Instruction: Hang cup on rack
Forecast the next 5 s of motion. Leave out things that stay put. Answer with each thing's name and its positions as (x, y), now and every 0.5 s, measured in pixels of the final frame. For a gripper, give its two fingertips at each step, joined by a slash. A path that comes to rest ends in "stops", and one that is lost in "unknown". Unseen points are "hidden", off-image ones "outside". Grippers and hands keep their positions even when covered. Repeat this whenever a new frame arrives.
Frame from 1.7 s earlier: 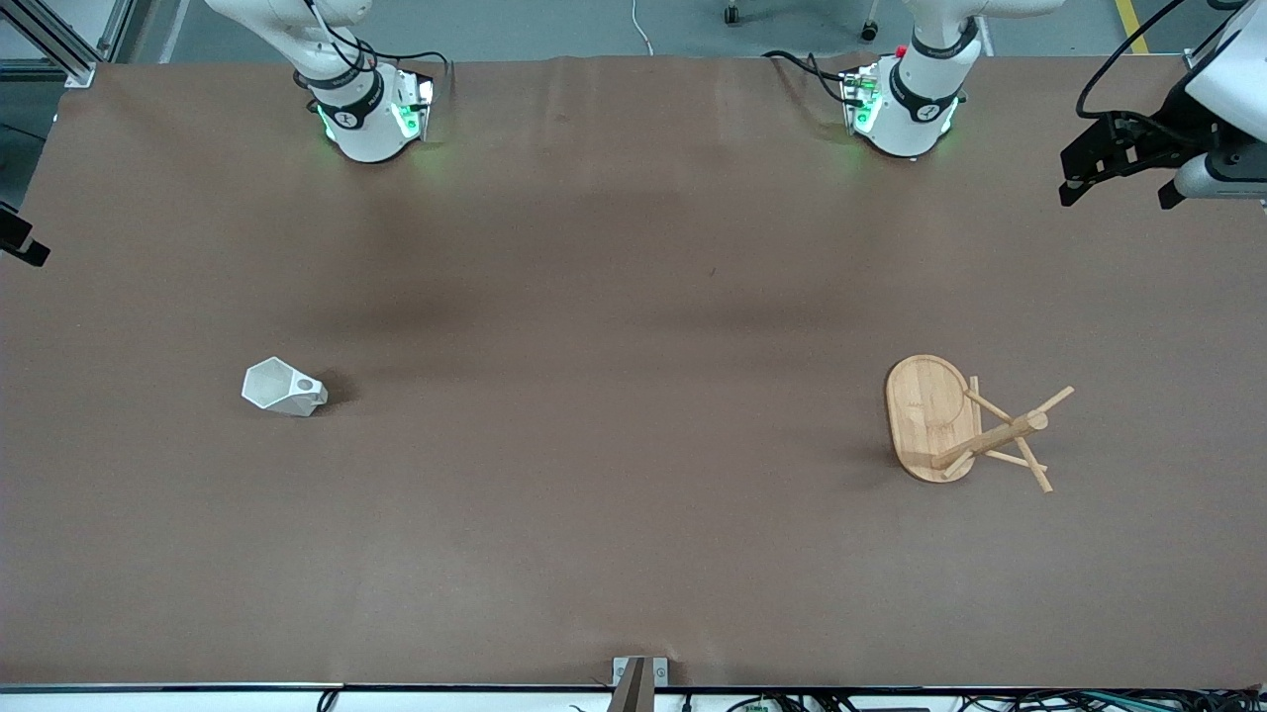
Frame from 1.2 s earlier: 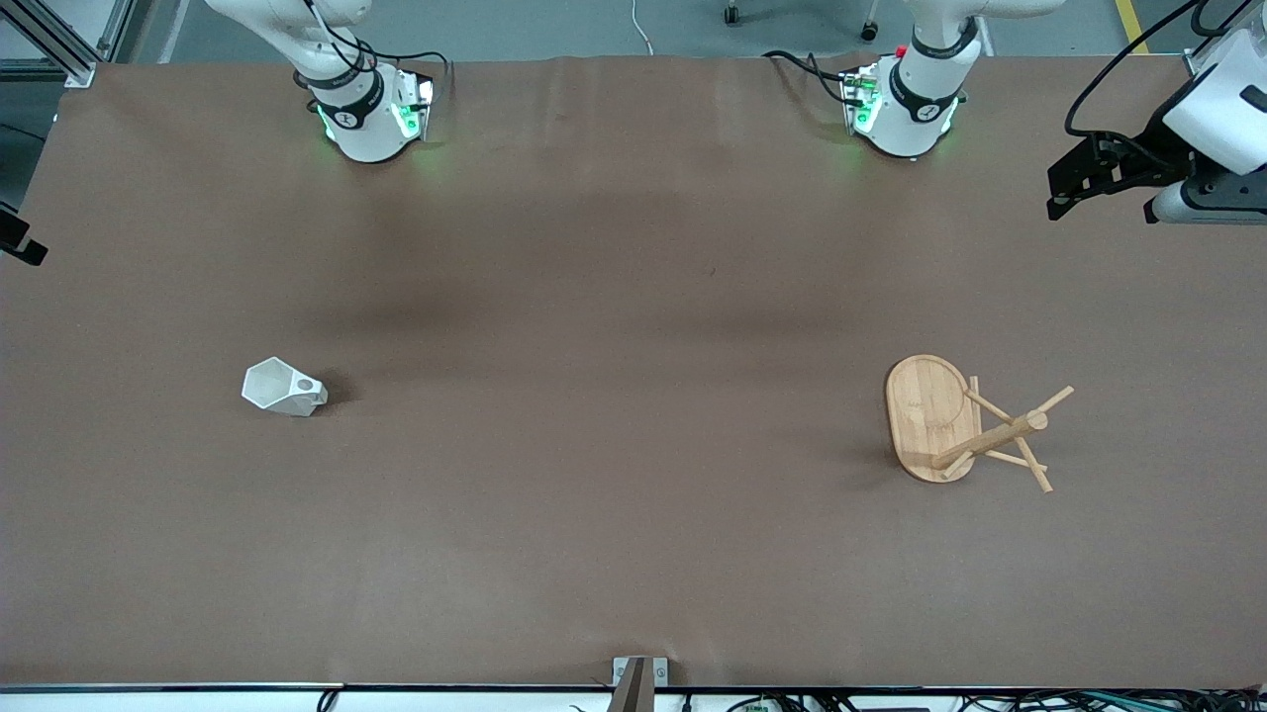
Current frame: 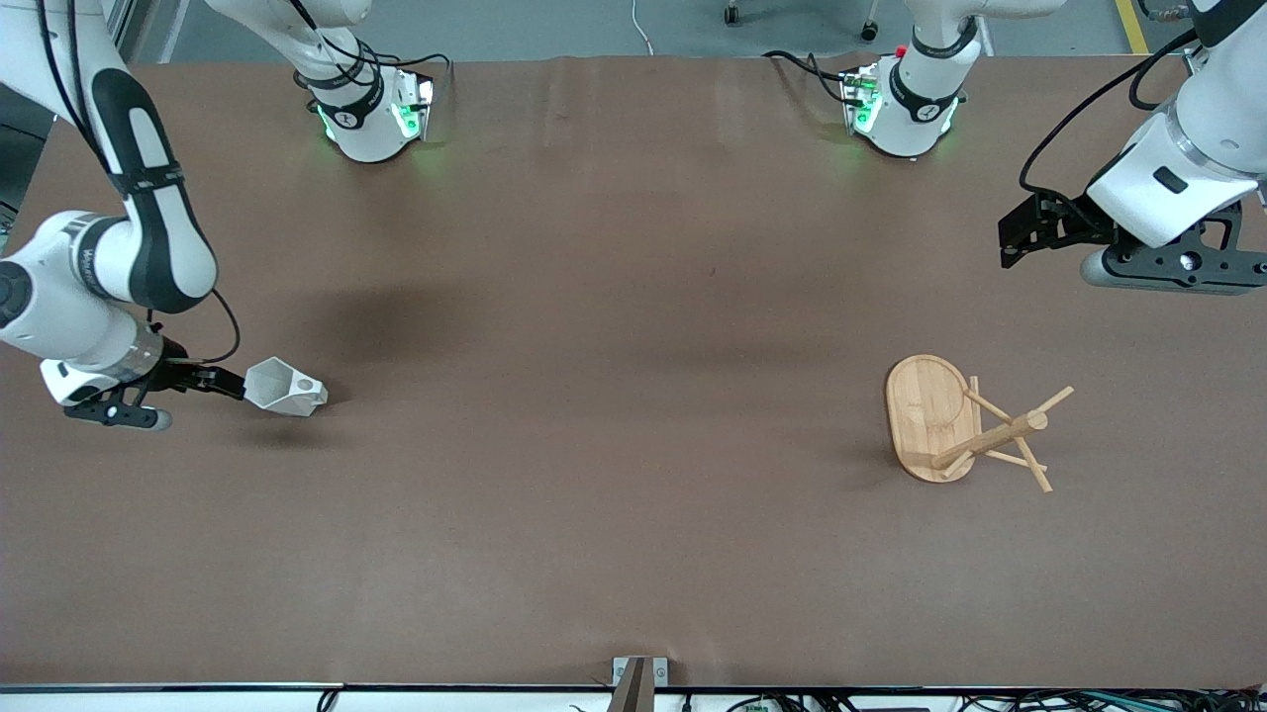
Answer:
white faceted cup: (283, 388) (290, 384) (296, 382) (299, 382) (296, 384) (288, 385) (288, 375) (333, 348) (429, 297) (463, 239) (467, 203)
robot's left gripper: (1006, 262)/(1092, 268) (906, 261)/(985, 278) (780, 240)/(855, 274) (735, 212)/(805, 252) (733, 213)/(802, 255) (687, 171)/(748, 219) (665, 153)/(723, 204) (636, 133)/(682, 194) (579, 79)/(601, 151) (521, 127)/(537, 197) (498, 159)/(510, 227)
robot's right gripper: (185, 387)/(237, 394) (206, 390)/(257, 396) (204, 382)/(256, 387) (217, 379)/(268, 383) (243, 386)/(269, 387) (263, 389)/(266, 389) (229, 385)/(234, 384) (317, 362)/(320, 361) (419, 311)/(420, 309) (457, 254)/(457, 252) (462, 215)/(463, 212)

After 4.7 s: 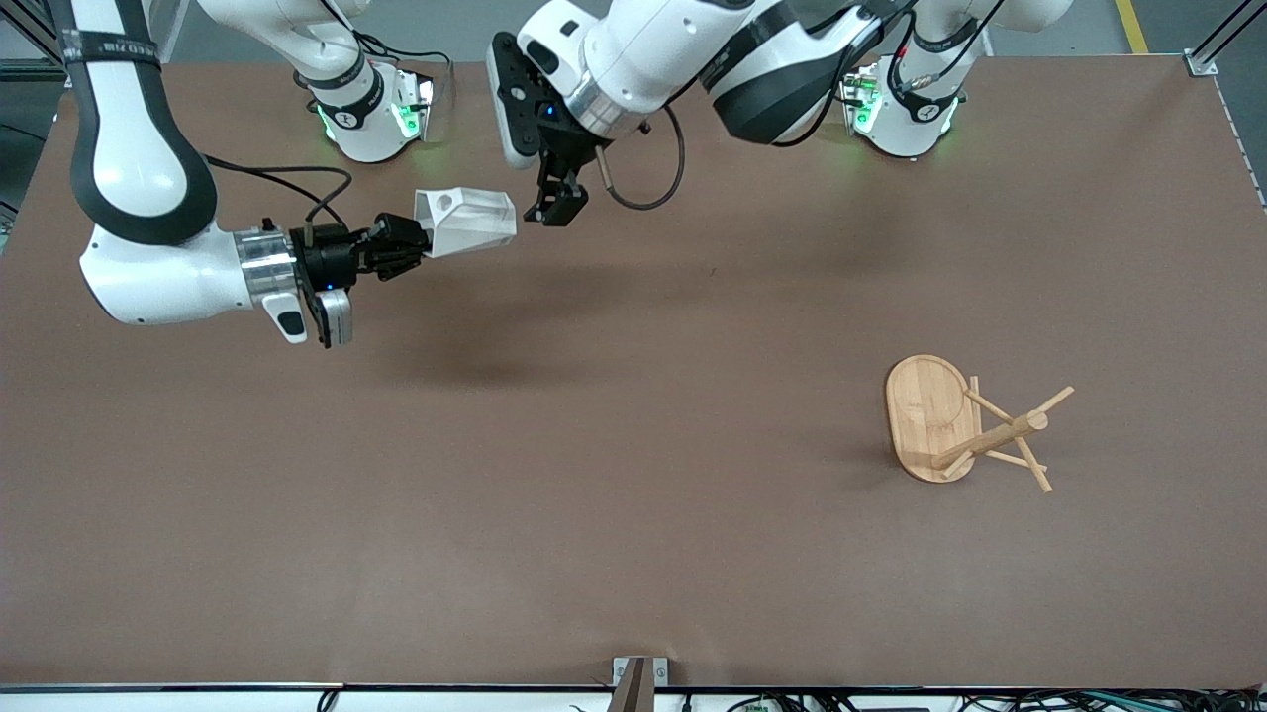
white faceted cup: (465, 222) (467, 194) (464, 182) (460, 171) (515, 199) (589, 239) (662, 279) (753, 312) (804, 318) (868, 335) (882, 358)
robot's left gripper: (514, 149)/(528, 217) (495, 157)/(506, 225) (491, 150)/(502, 218) (479, 135)/(491, 201) (482, 148)/(492, 200) (529, 149)/(552, 199) (641, 216)/(683, 254) (750, 270)/(803, 291) (776, 282)/(830, 286) (841, 303)/(890, 292) (839, 330)/(884, 317)
robot's right gripper: (457, 236)/(458, 234) (463, 212)/(463, 209) (462, 200)/(462, 198) (461, 190)/(461, 187) (462, 187)/(462, 185) (454, 198)/(464, 179) (269, 256)/(306, 235) (61, 276)/(127, 275) outside/(36, 210) outside/(45, 219) outside/(44, 221)

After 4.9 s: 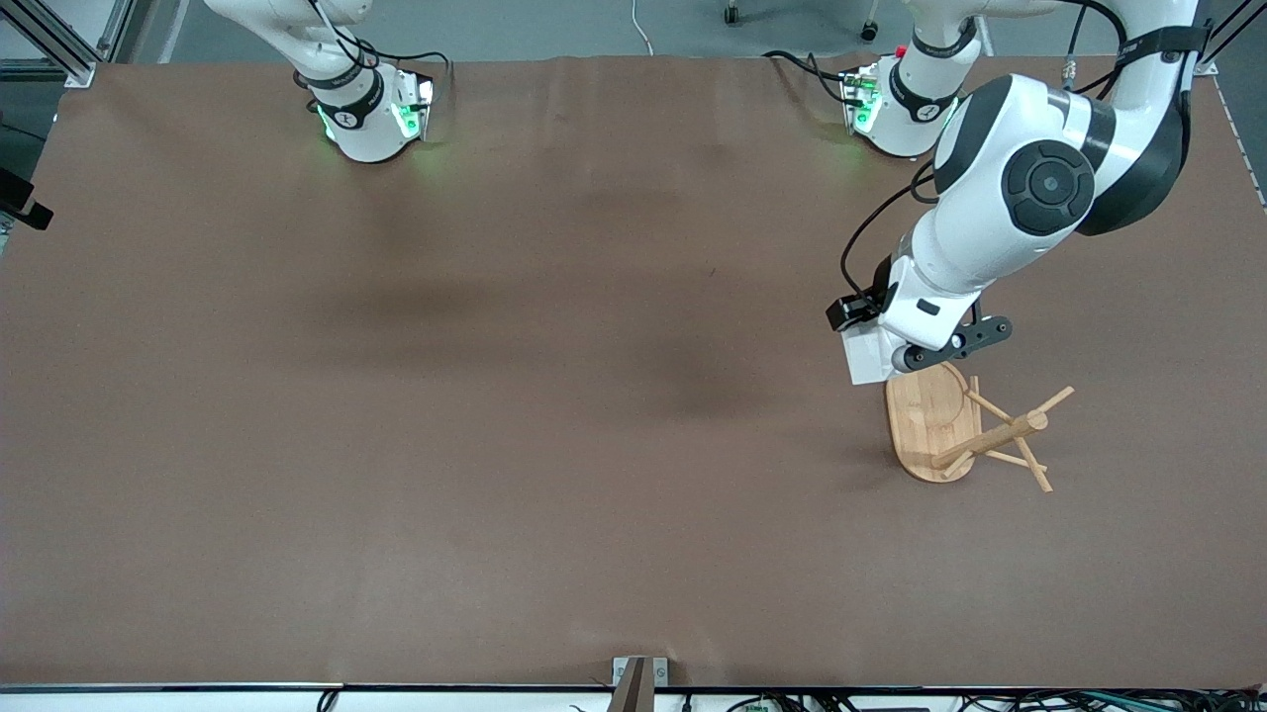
white faceted cup: (875, 350) (899, 377) (903, 385) (917, 388) (933, 391) (947, 396) (959, 413) (971, 438) stops
robot's left gripper: (840, 323)/(885, 307) (872, 346)/(920, 350) (889, 351)/(935, 366) (913, 351)/(958, 369) (919, 355)/(962, 373) (930, 362)/(973, 378) (933, 366)/(976, 382) (928, 343)/(987, 365) (951, 266)/(1030, 281) (999, 203)/(1081, 214) (1031, 202)/(1114, 209)

